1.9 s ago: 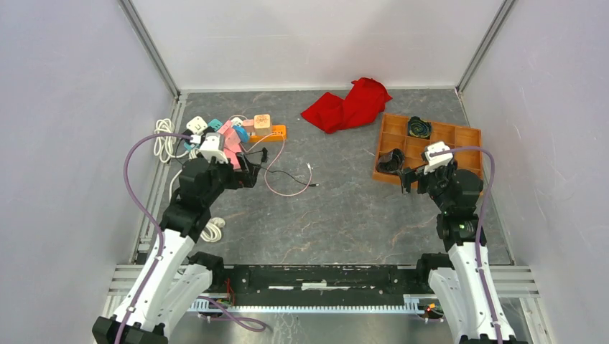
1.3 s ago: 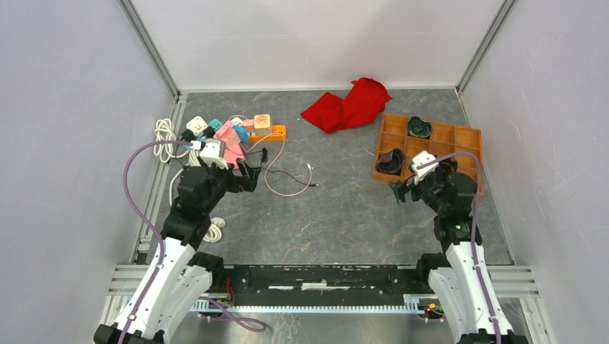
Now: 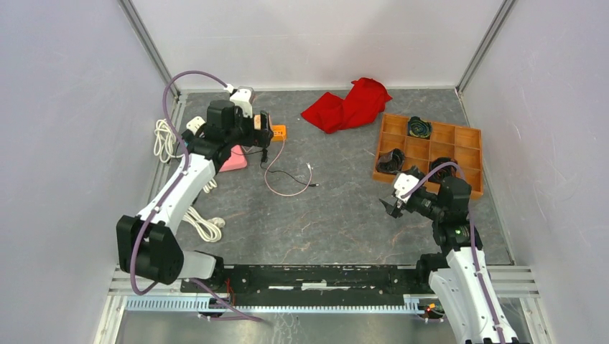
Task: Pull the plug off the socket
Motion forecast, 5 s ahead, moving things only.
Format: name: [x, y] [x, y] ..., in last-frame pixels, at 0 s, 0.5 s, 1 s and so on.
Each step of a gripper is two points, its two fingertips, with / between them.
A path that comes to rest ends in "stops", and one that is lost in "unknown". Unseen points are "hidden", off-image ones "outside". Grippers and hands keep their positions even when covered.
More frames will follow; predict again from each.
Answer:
orange power strip: [267, 133] [267, 133] [267, 133] [267, 133] [267, 133] [267, 133] [267, 133] [267, 133] [275, 137] [297, 149] [306, 162]
beige cube adapter: [263, 124] hidden [263, 124] [263, 124] [263, 124] [263, 124] [263, 124] [263, 124] [270, 129] [292, 141] [303, 153]
pink triangular socket: [229, 155] [229, 155] [229, 155] [229, 155] [229, 155] [229, 155] [229, 155] [229, 155] [235, 157] [250, 161] [261, 167]
blue adapter: hidden [241, 134] [241, 134] [241, 134] [241, 134] [241, 134] [241, 134] [241, 134] [248, 138] [269, 148] [280, 157]
bundled white cord: [206, 177] [206, 177] hidden hidden hidden hidden hidden hidden hidden hidden [221, 160]
robot's left gripper: [248, 130]/[272, 134] [254, 125]/[278, 124] [252, 116]/[275, 114] [255, 117]/[275, 116] [253, 118]/[273, 118] [254, 119]/[273, 118] [255, 121]/[273, 121] [256, 122]/[271, 122] [263, 124]/[279, 124] [289, 134]/[304, 137] [299, 143]/[313, 149]

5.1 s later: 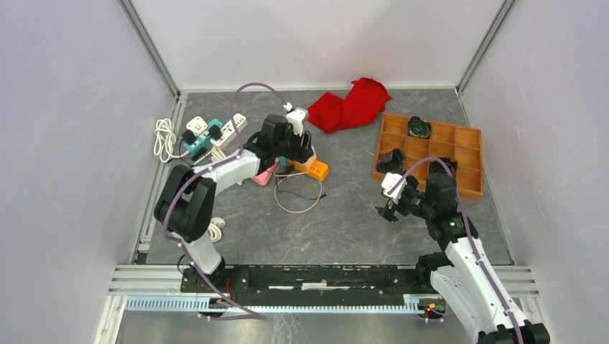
orange power strip: [309, 166] [323, 184] [326, 190] stops
beige cube adapter: [306, 157] [321, 170] [323, 175] [324, 170] [324, 167] [323, 165] [326, 172] [336, 185] [344, 186] [349, 187] [349, 188]
pink triangular socket: [264, 168] [278, 173] [283, 170] stops
blue adapter: [283, 160] [295, 172] hidden hidden hidden hidden hidden [301, 168] [301, 168] hidden hidden
bundled white cord: [221, 160] [243, 155] [251, 156] stops
robot's left gripper: [300, 147]/[314, 153] [319, 159]/[329, 168] [322, 164]/[331, 175] [321, 160]/[331, 172] [321, 156]/[331, 168] [320, 153]/[329, 164] [316, 164]/[326, 164] [326, 177]/[337, 174] [335, 182]/[346, 178] [339, 180]/[350, 177] [340, 179]/[351, 176]
robot's right gripper: [375, 206]/[388, 181] [375, 208]/[387, 182] [365, 212]/[376, 188] [340, 197]/[349, 180] [334, 192]/[344, 180] [340, 185]/[348, 164] [349, 194]/[356, 165] [345, 194]/[352, 167] [340, 200]/[346, 174] stops

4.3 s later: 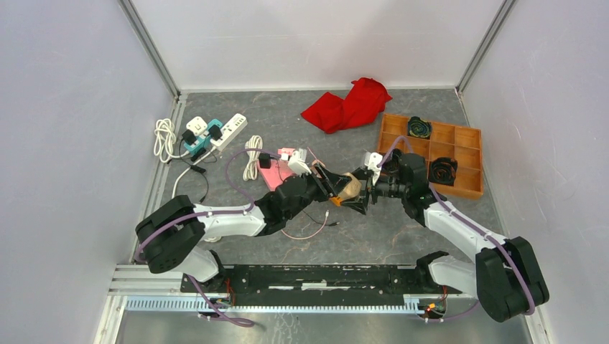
beige cube adapter: [349, 186] [349, 188] [349, 189] [349, 188] [355, 178] [356, 155] [350, 117] [349, 116] [357, 133] [361, 137] [364, 138]
robot's left gripper: [339, 181]/[350, 177] [340, 180]/[351, 176] [337, 180]/[352, 175] [317, 168]/[339, 168] [288, 153]/[315, 169] [285, 171]/[308, 191] [281, 169]/[305, 188] stops
robot's right gripper: [340, 202]/[346, 177] [341, 198]/[346, 180] [342, 200]/[345, 180] [346, 203]/[347, 183] [355, 194]/[357, 174] [356, 170]/[359, 151] [351, 131]/[357, 114] [348, 122]/[357, 108] [355, 141]/[365, 129] [364, 143]/[375, 133] [360, 144]/[375, 130]

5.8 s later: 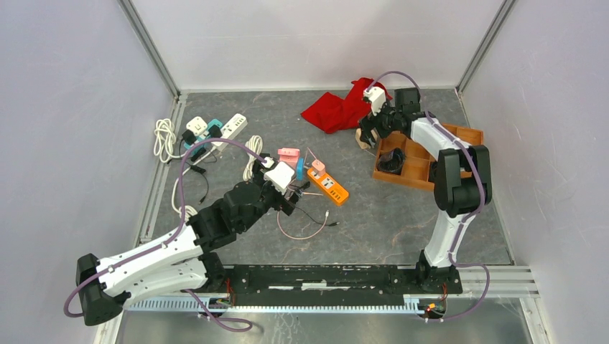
robot's left gripper: [278, 168]/[302, 187] [278, 168]/[302, 187] [278, 168]/[302, 188] [280, 171]/[303, 191] [284, 171]/[306, 190] [303, 175]/[326, 187] [309, 168]/[333, 174] [309, 164]/[330, 162] [313, 160]/[329, 153] [308, 168]/[324, 161] [310, 168]/[324, 162]
robot's right gripper: [362, 138]/[378, 123] [359, 137]/[373, 121] [357, 145]/[371, 126] [359, 168]/[369, 146] [357, 172]/[367, 149] [355, 176]/[364, 152] stops

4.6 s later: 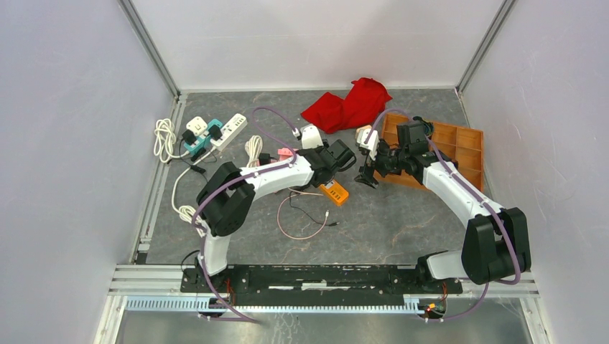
pink triangular socket: [281, 167] [281, 167] [281, 167] [281, 167] [285, 168] [288, 168] [290, 168] [292, 168] stops
bundled white cord: [253, 158] [253, 158] [253, 158] [254, 157] [261, 154] [264, 152] [267, 151] [271, 149] [278, 146] [282, 143] [284, 143]
robot's left gripper: [308, 168]/[324, 161] [312, 167]/[322, 162] [313, 166]/[321, 163] [313, 166]/[320, 163] [318, 167]/[325, 163] [321, 163]/[328, 160] [323, 162]/[331, 160] [326, 160]/[334, 160] [333, 159]/[341, 160] stops
robot's right gripper: [355, 179]/[362, 154] [356, 180]/[362, 155] [355, 181]/[362, 156] [342, 182]/[347, 169] [338, 181]/[338, 181] [334, 189]/[334, 189] stops

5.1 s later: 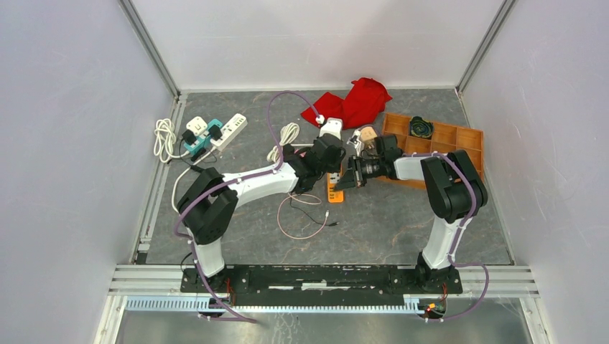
pink charger plug: hidden hidden [330, 142] [332, 99] [334, 132] [324, 187] [310, 220] [291, 232] [290, 203] [328, 187] [336, 196]
robot's left gripper: [331, 158]/[340, 159] [326, 161]/[334, 164] [324, 137]/[332, 139] [328, 87]/[337, 88] [332, 139]/[339, 142] [321, 177]/[326, 181] [308, 214]/[313, 217] [286, 226]/[293, 228] [282, 197]/[288, 199] [325, 178]/[330, 182] [333, 190]/[337, 194]
robot's right gripper: [336, 188]/[336, 188] [344, 178]/[349, 175] [344, 177]/[348, 172] [345, 175]/[349, 168] [347, 172]/[350, 163] [348, 174]/[352, 164] [349, 175]/[352, 164] [349, 175]/[353, 164] [350, 174]/[353, 160] [356, 196]/[355, 164] [359, 199]/[352, 168]

